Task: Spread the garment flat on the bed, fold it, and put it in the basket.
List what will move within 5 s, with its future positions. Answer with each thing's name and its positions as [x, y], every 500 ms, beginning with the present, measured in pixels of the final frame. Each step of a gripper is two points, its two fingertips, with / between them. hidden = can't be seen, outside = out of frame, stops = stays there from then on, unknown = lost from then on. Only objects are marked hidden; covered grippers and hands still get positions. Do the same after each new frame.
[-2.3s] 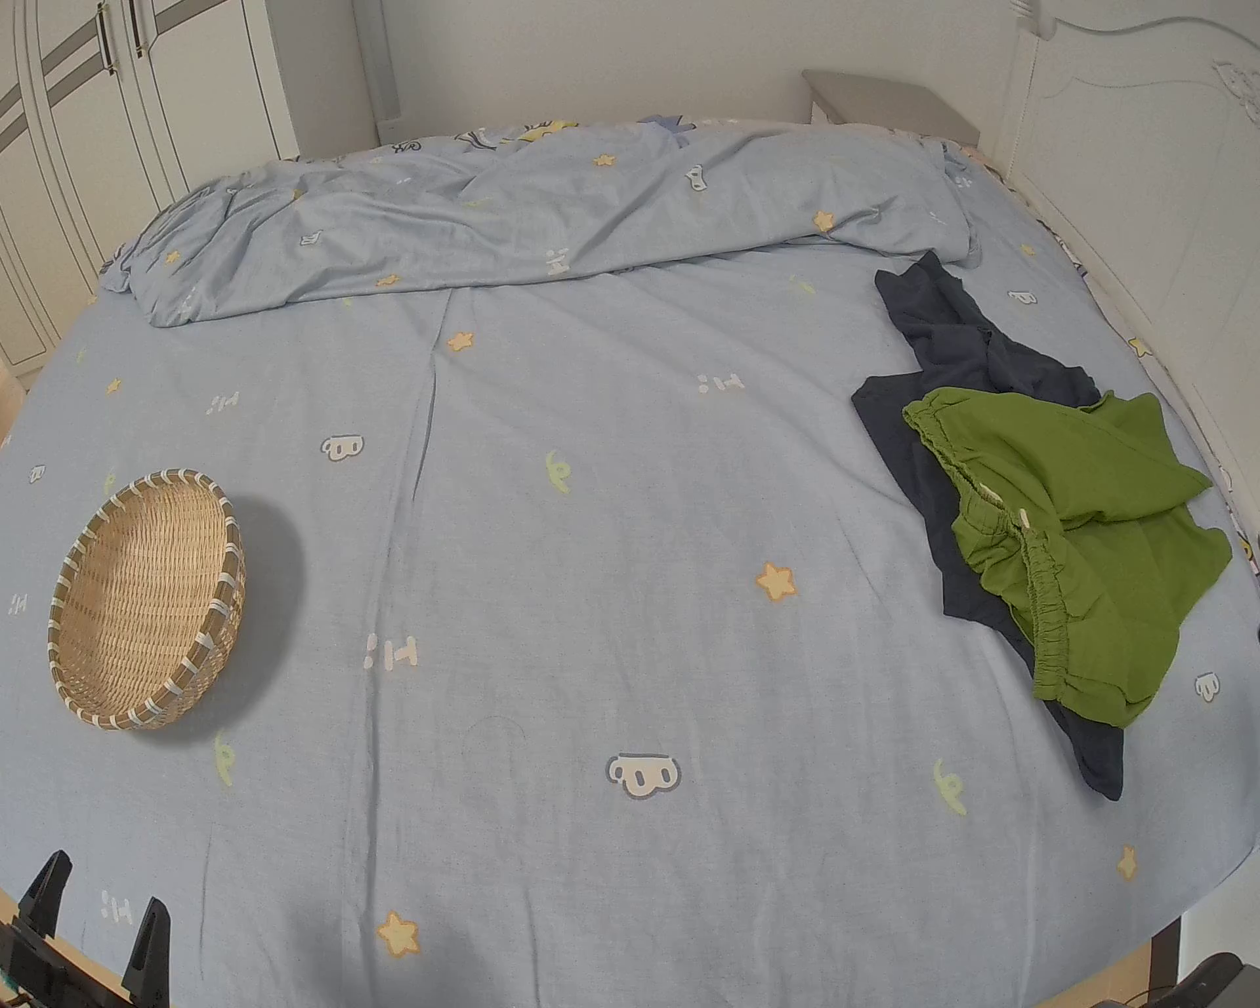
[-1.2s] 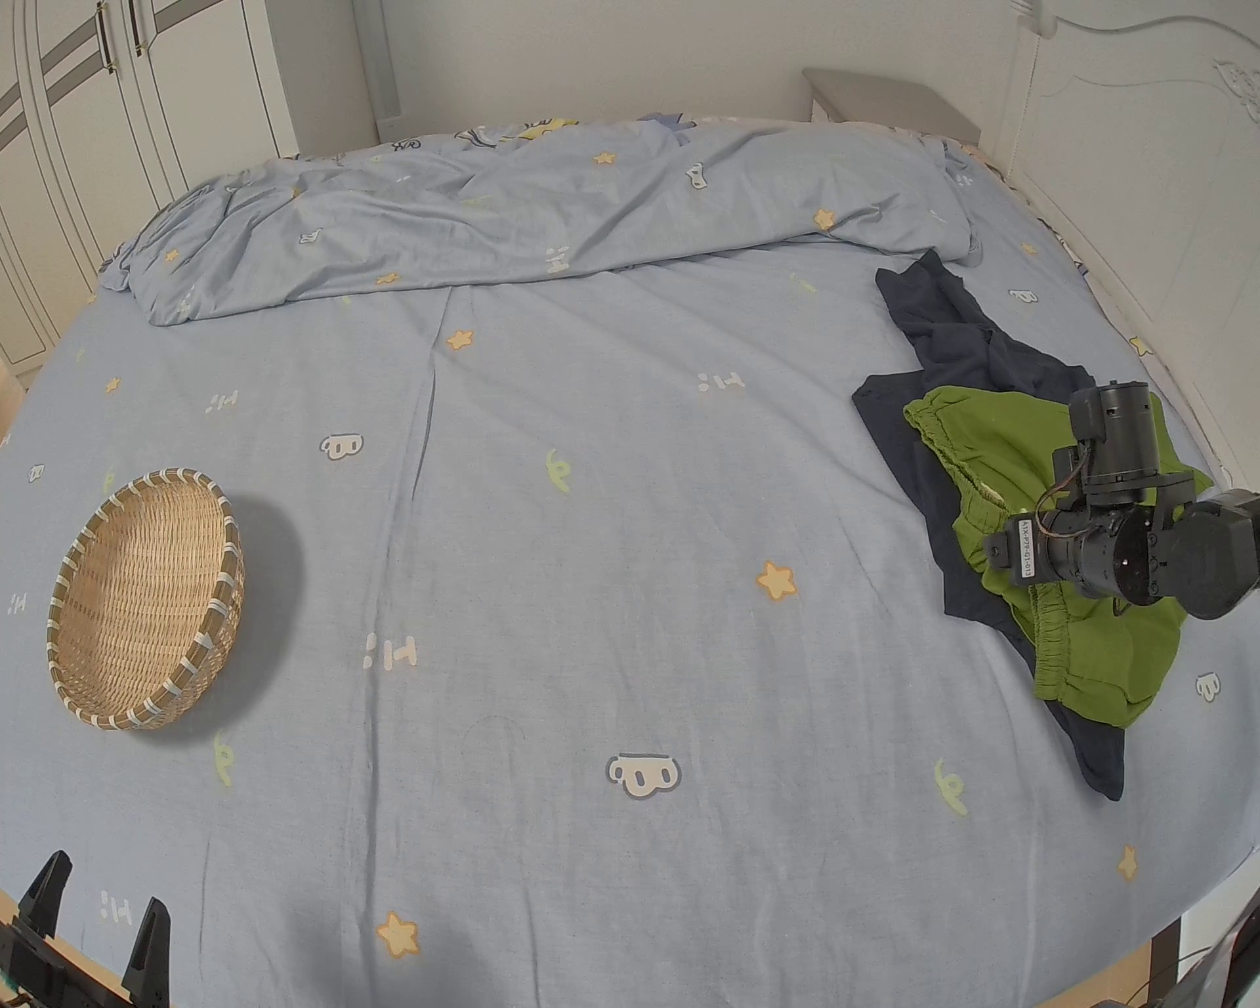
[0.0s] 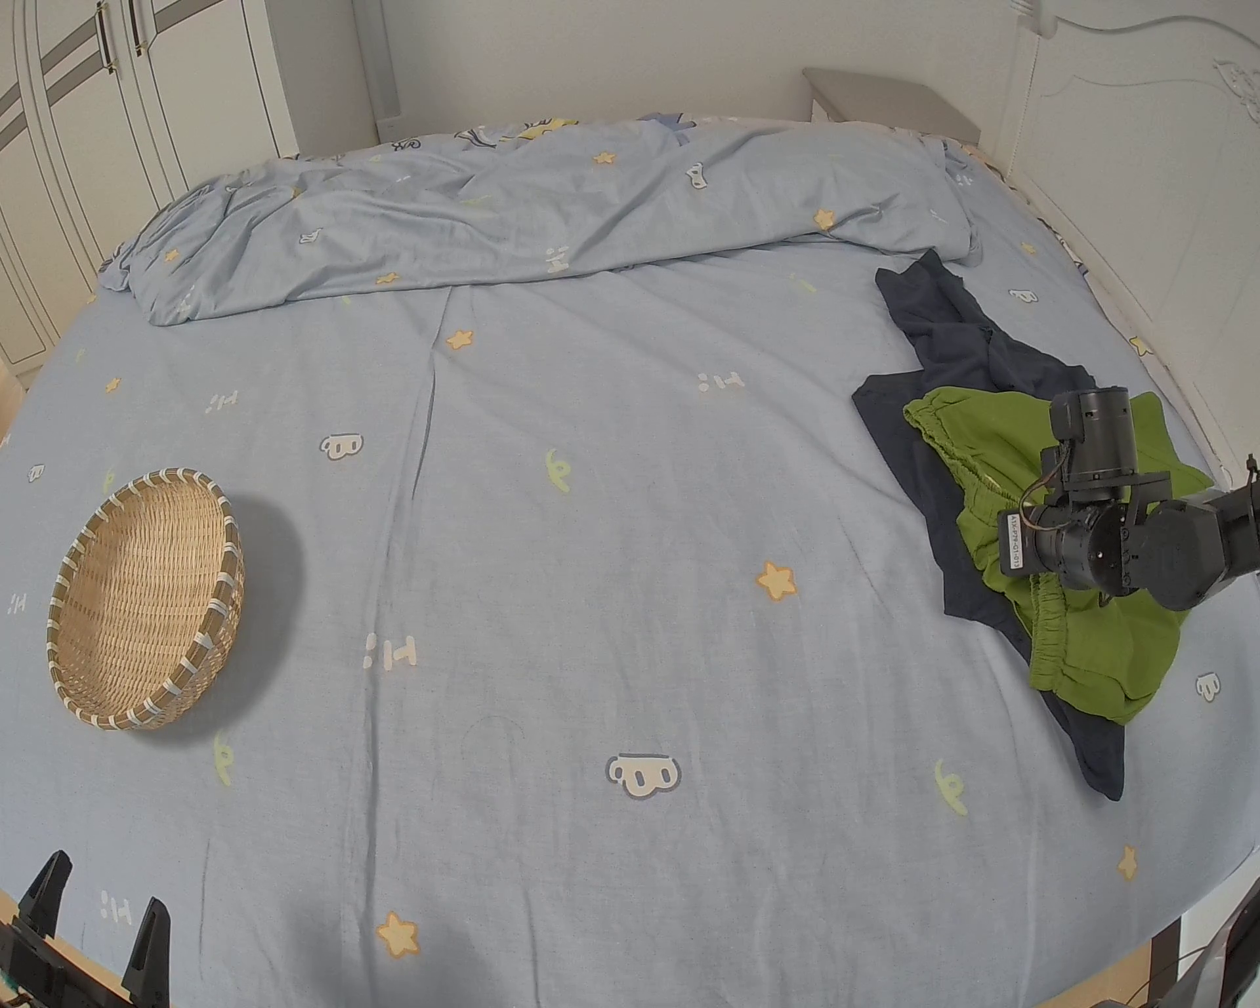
green shorts: [1081, 532] [1085, 528] [1006, 549] [804, 620] [640, 680] [635, 688] stops
robot's left gripper: [57, 845]/[148, 896] [57, 845]/[148, 896] [57, 845]/[148, 896] [57, 845]/[148, 896] [57, 845]/[149, 896] [58, 844]/[152, 899] [37, 824]/[128, 881] [39, 718]/[73, 794] [280, 798]/[334, 812] [302, 848]/[337, 859] [306, 863]/[339, 863]
robot's right gripper: [1018, 533]/[1027, 531] [1011, 502]/[1021, 500] [933, 413]/[943, 414] [575, 368]/[595, 374] [411, 534]/[431, 535] [335, 641]/[494, 628] [466, 670]/[621, 654] [711, 641]/[825, 648] [926, 618]/[989, 651] [968, 621]/[1021, 654] [970, 624]/[1022, 657]

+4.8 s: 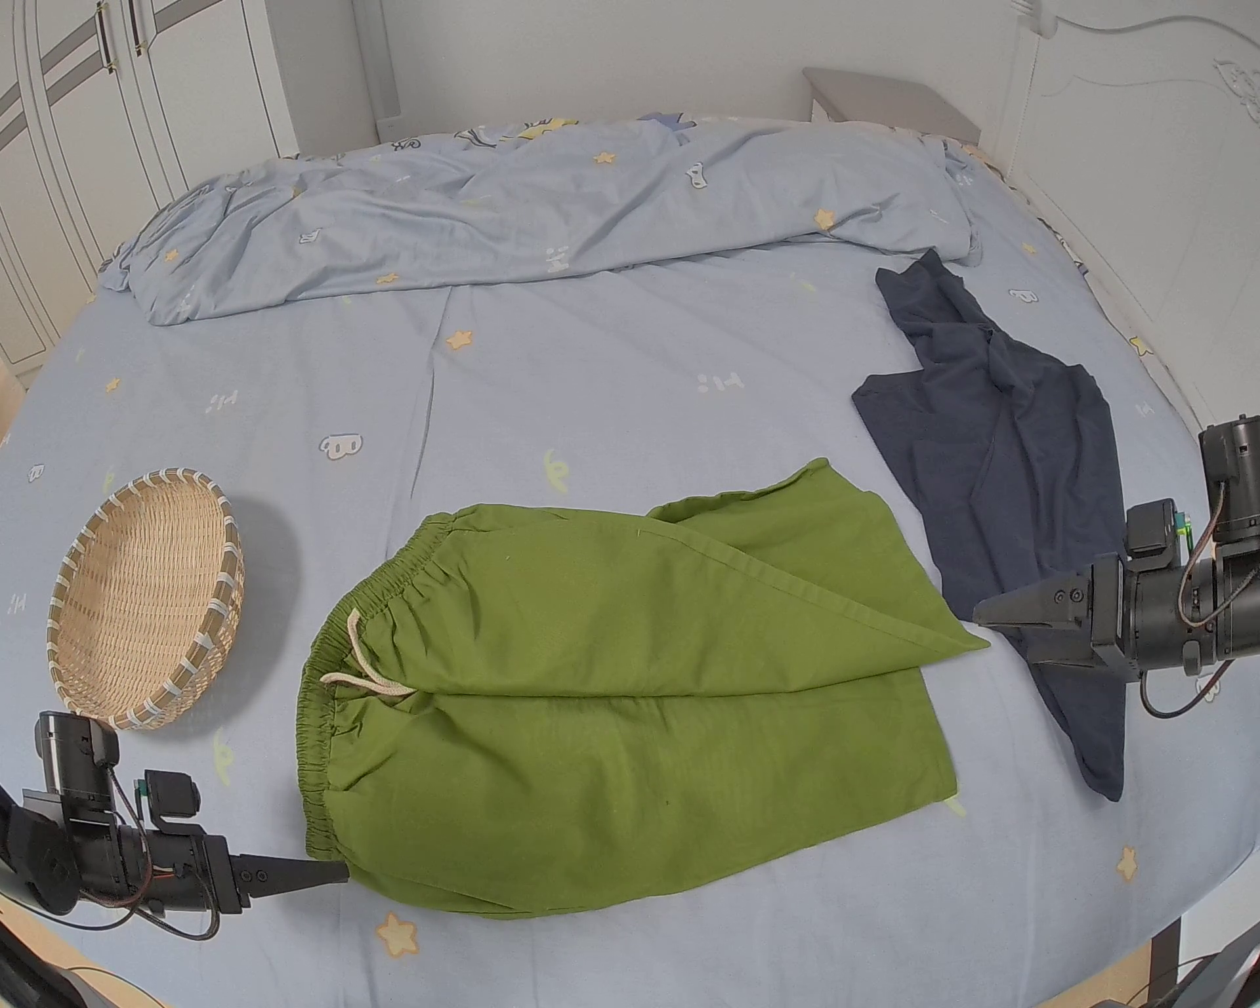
robot's left gripper: [303, 856]/[336, 861] [315, 865]/[349, 864] [323, 846]/[356, 849] [316, 824]/[346, 823] [324, 828]/[353, 830] [311, 818]/[313, 818] [282, 811]/[283, 811] stops
robot's right gripper: [970, 622]/[1023, 655] [970, 625]/[1022, 658] [969, 627]/[1022, 659] [967, 632]/[1020, 663] [967, 633]/[1021, 664] [967, 636]/[1021, 667] [956, 749]/[1011, 763] [913, 808]/[962, 804] [882, 811]/[934, 810] [866, 807]/[911, 807] [881, 812]/[916, 814]

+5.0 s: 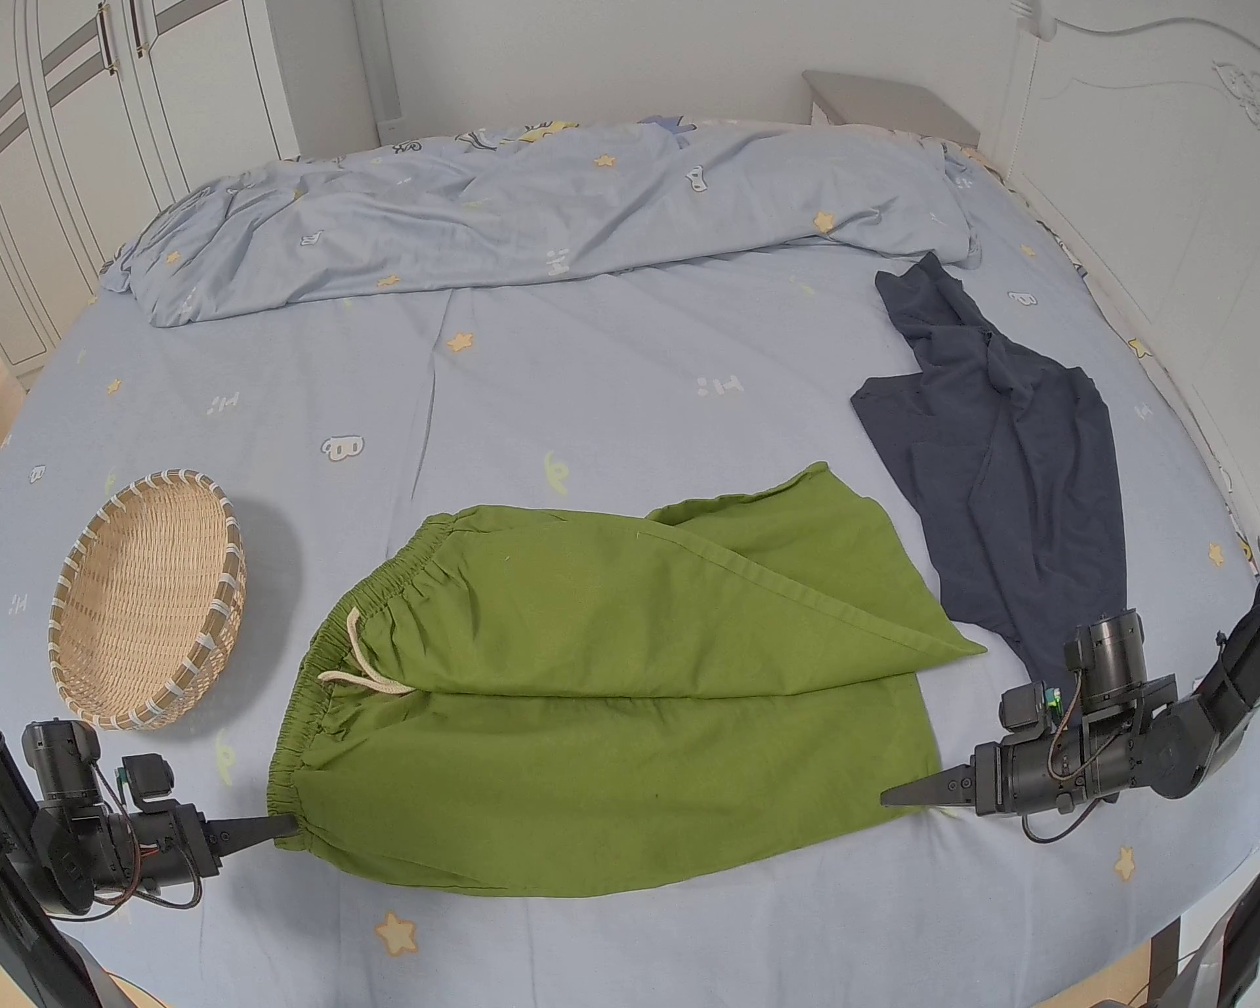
green shorts: [620, 689] [622, 689] [632, 723] [631, 742] stops
robot's left gripper: [284, 814]/[286, 813] [280, 812]/[282, 811] [269, 809]/[271, 808] [269, 854]/[271, 855] [273, 869]/[276, 870] [267, 868]/[296, 883] [236, 821]/[265, 830] [232, 574]/[269, 541] [382, 485]/[440, 444] [427, 547]/[485, 512] [450, 557]/[466, 549]
robot's right gripper: [881, 812]/[916, 814] [913, 808]/[917, 809] [932, 874]/[938, 872] [936, 884]/[942, 881] [937, 880]/[943, 878] [899, 889]/[958, 870] [913, 849]/[972, 827] [939, 706]/[1002, 692] [954, 610]/[1018, 606] stops

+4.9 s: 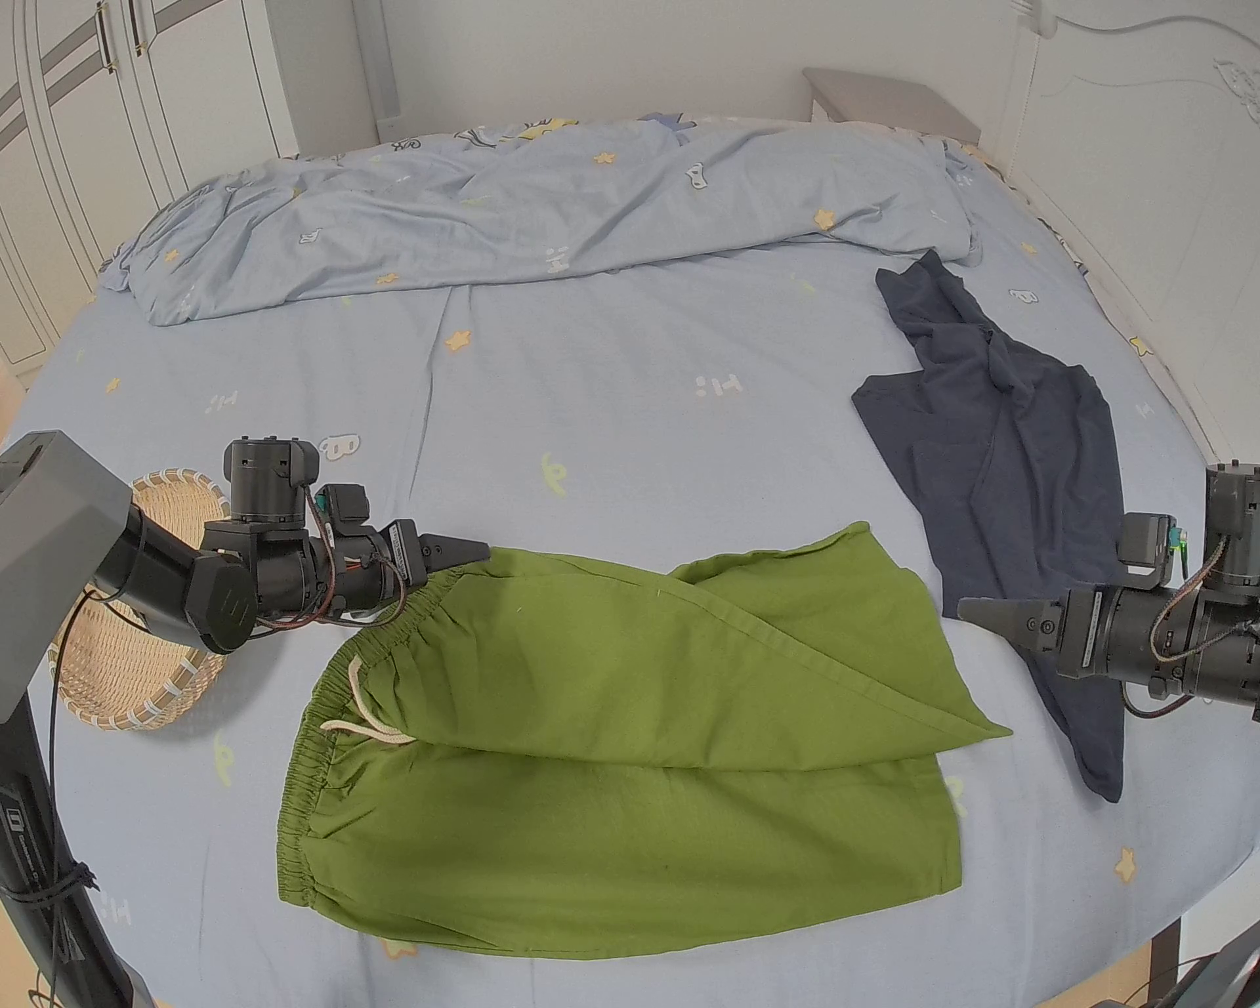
green shorts: [630, 752] [626, 746] [612, 732] [606, 726] [606, 725] [605, 722] [604, 709] [610, 679] [614, 660] [618, 673] [618, 661]
robot's left gripper: [438, 563]/[480, 542] [440, 540]/[446, 537] [390, 503]/[396, 499] [391, 503]/[397, 499] [391, 499]/[397, 496] [386, 500]/[391, 497] [338, 479]/[343, 474] [314, 454]/[320, 450] [310, 455]/[316, 450] [298, 455]/[303, 450] [294, 445]/[300, 441]
robot's right gripper: [954, 615]/[1018, 611] [954, 616]/[1019, 612] [975, 612]/[1030, 621] [942, 620]/[996, 630] [925, 644]/[963, 649] [942, 652]/[946, 653] [937, 563]/[942, 564] [910, 458]/[916, 459] [938, 406]/[945, 407] [927, 456]/[934, 456] [892, 402]/[898, 403]

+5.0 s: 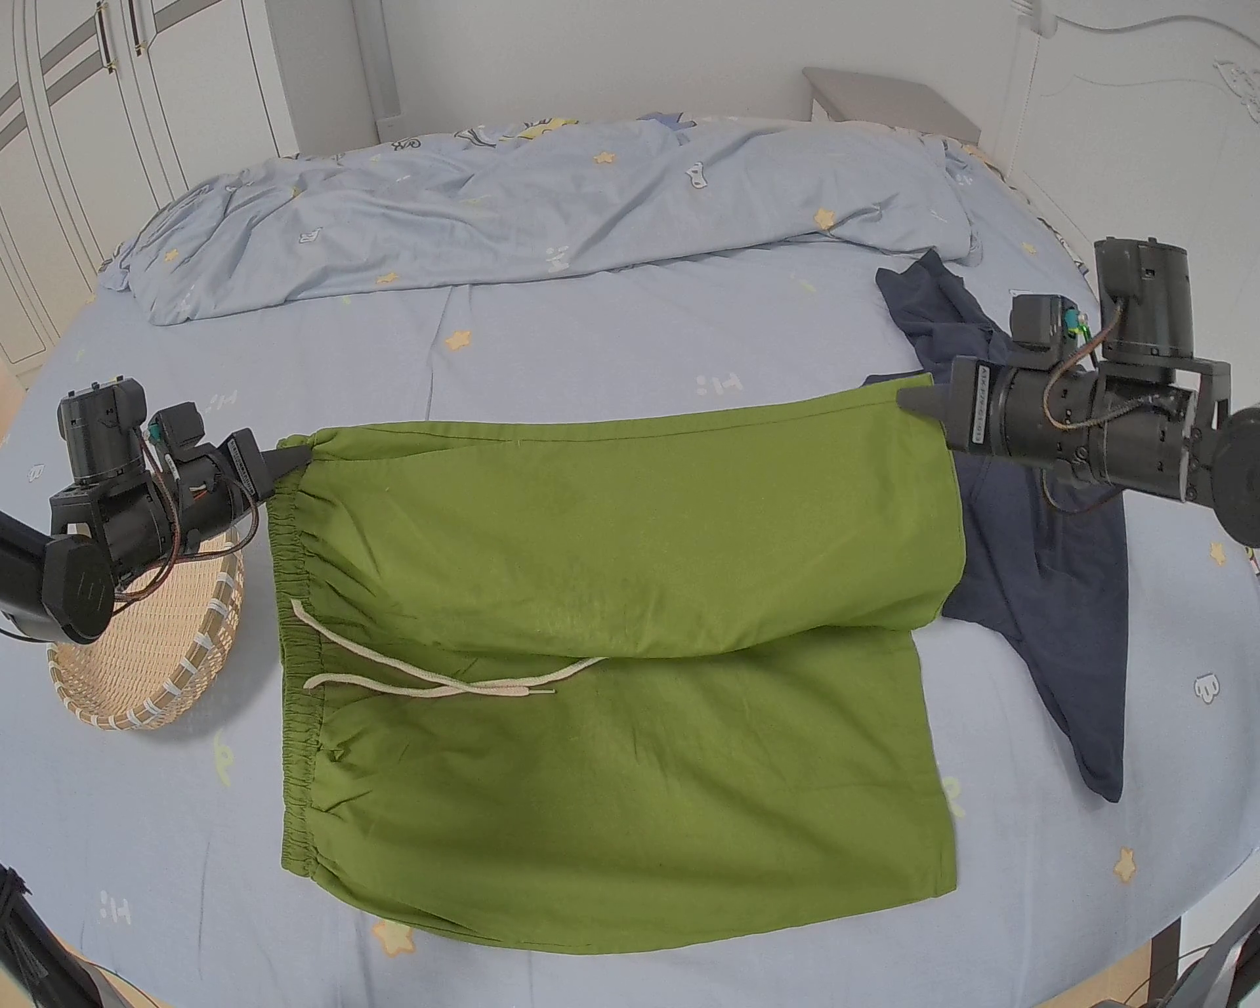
green shorts: [618, 661] [618, 648] [616, 638] [610, 628] [609, 635] [609, 644] [609, 654] [610, 663] stops
robot's left gripper: [294, 445]/[300, 441] [287, 433]/[293, 430] [285, 444]/[291, 441] [276, 442]/[281, 438] [285, 448]/[290, 445] [287, 452]/[303, 444] [257, 422]/[315, 393] [243, 466]/[305, 431] [279, 788]/[321, 767] [270, 848]/[315, 845] [291, 815]/[334, 810]
robot's right gripper: [892, 402]/[898, 403] [844, 360]/[850, 360] [815, 327]/[822, 327] [805, 315]/[812, 315] [803, 329]/[809, 329] [771, 354]/[838, 352] [775, 347]/[860, 345] [836, 465]/[923, 465] [924, 672]/[980, 678] [964, 690]/[1011, 699] [963, 696]/[1009, 702]

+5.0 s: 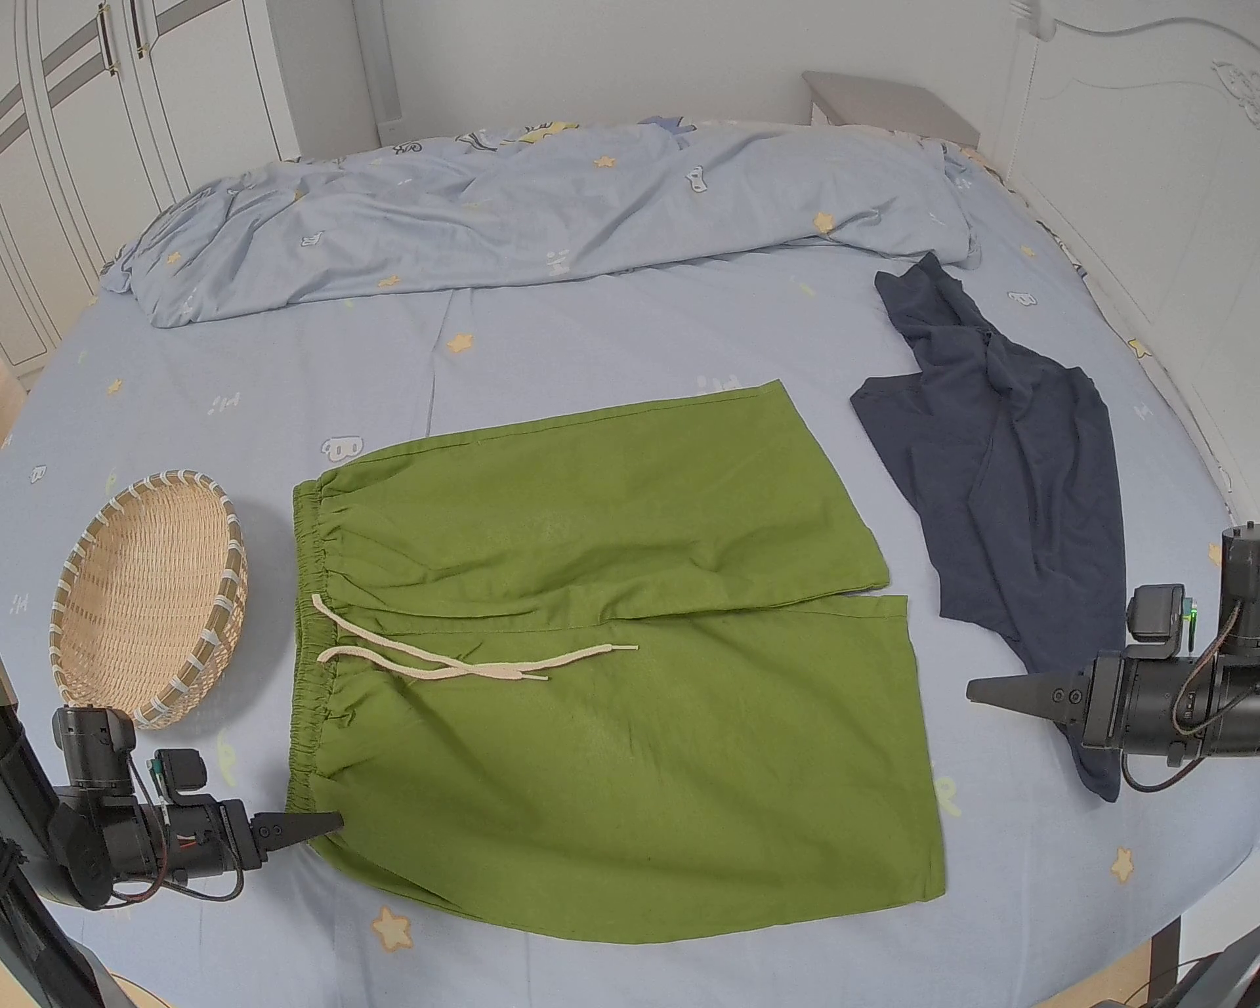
green shorts: [610, 667] [610, 667] [607, 671] [600, 674] [598, 675] [598, 675] [598, 675] [598, 679] [598, 673] [603, 590] [604, 506]
robot's left gripper: [291, 815]/[334, 810] [309, 806]/[342, 800] [297, 823]/[300, 821] [266, 845]/[270, 845] [269, 849]/[273, 849] [269, 849]/[273, 849] [267, 848]/[271, 848] [260, 847]/[263, 846] [260, 820]/[263, 818] [245, 649]/[247, 643] [261, 466]/[265, 459]
robot's right gripper: [963, 696]/[1009, 702] [961, 696]/[1008, 703] [962, 700]/[1009, 707] [939, 825]/[993, 808] [891, 893]/[942, 868] [863, 924]/[907, 897] [862, 923]/[902, 899] [911, 920]/[914, 919] [922, 885]/[925, 883] [932, 659]/[935, 659] [911, 375]/[916, 377]

